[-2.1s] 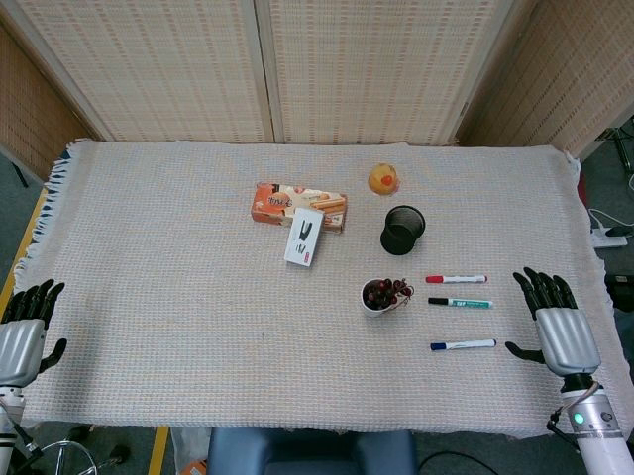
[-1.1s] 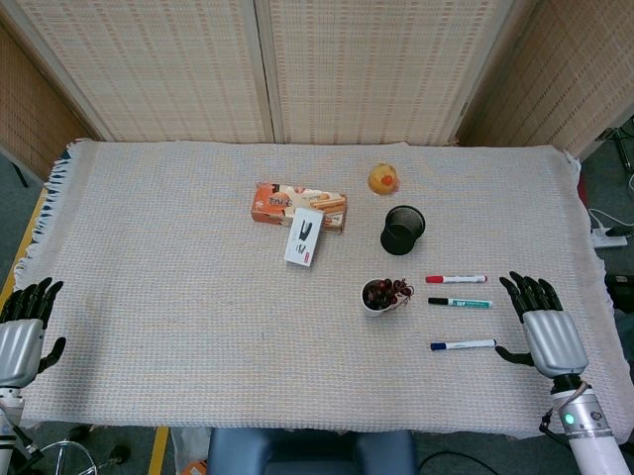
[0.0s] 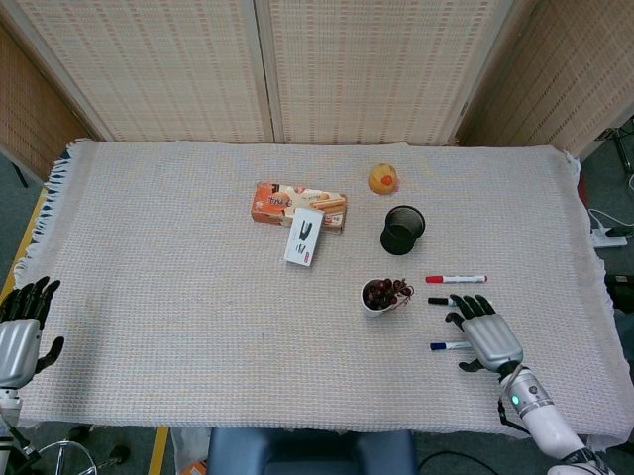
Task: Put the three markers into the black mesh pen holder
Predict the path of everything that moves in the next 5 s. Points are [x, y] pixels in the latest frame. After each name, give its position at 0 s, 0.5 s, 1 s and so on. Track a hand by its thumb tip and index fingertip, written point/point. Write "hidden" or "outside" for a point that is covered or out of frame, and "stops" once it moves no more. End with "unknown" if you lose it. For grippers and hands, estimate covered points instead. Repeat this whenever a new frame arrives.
white marker with blue cap: [463, 345] [463, 345] [463, 347] [464, 329] [459, 273] [438, 222] [416, 201] [402, 206] [401, 219] [398, 228] [399, 231]
left robot hand: [60, 338]/[58, 281] [56, 337]/[52, 280] [54, 336]/[49, 279] stops
right robot hand: [461, 365]/[447, 320] [448, 355]/[445, 335] [445, 351]/[448, 341] [446, 331]/[451, 320] [440, 274]/[448, 263] [424, 221]/[432, 209] [407, 198]/[414, 188] [393, 202]/[399, 193] [393, 215]/[397, 200] [395, 219]/[391, 187] [424, 247]/[404, 208]

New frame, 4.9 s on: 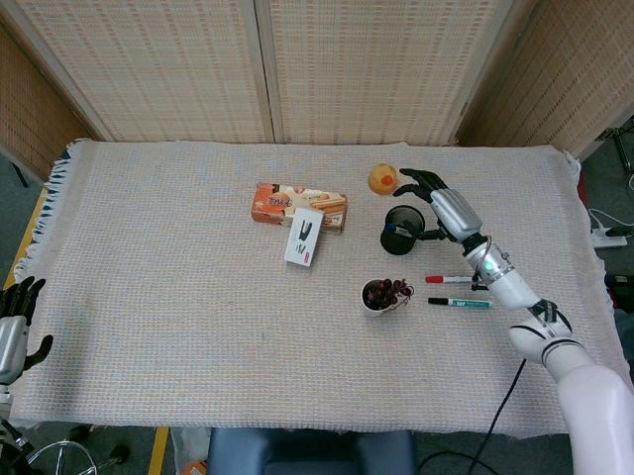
teal marker with black cap: [460, 302] [460, 302] [460, 302] [460, 302] [462, 302] [453, 281] [436, 225] [402, 206] [401, 216] [401, 216] [407, 217]
right robot hand: [416, 237]/[394, 194] [457, 290]/[445, 262] [459, 308]/[452, 290] [449, 307]/[443, 292] [450, 308]/[447, 299] [439, 284]/[437, 276] [431, 224]/[429, 212] [399, 203]/[398, 191] [396, 218]/[397, 202] [401, 219]/[400, 185] [408, 241]/[392, 205]

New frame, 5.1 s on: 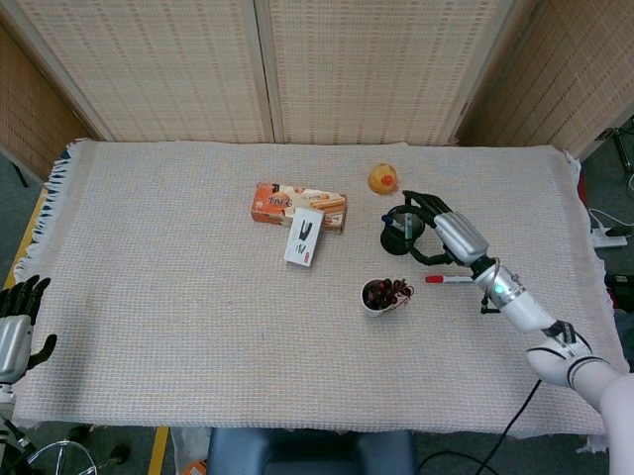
white marker with red cap: [457, 279] [457, 279] [457, 279] [458, 279] [435, 253] [401, 215] [397, 208] [405, 224] [400, 225] stops
right robot hand: [409, 246]/[390, 212] [472, 303]/[463, 279] [452, 287]/[447, 272] [445, 284]/[442, 274] [423, 256]/[421, 244] [394, 215]/[394, 198] [391, 206]/[392, 191] [401, 226]/[403, 208] [403, 232]/[395, 197] [416, 259]/[403, 211] [467, 306]/[452, 265]

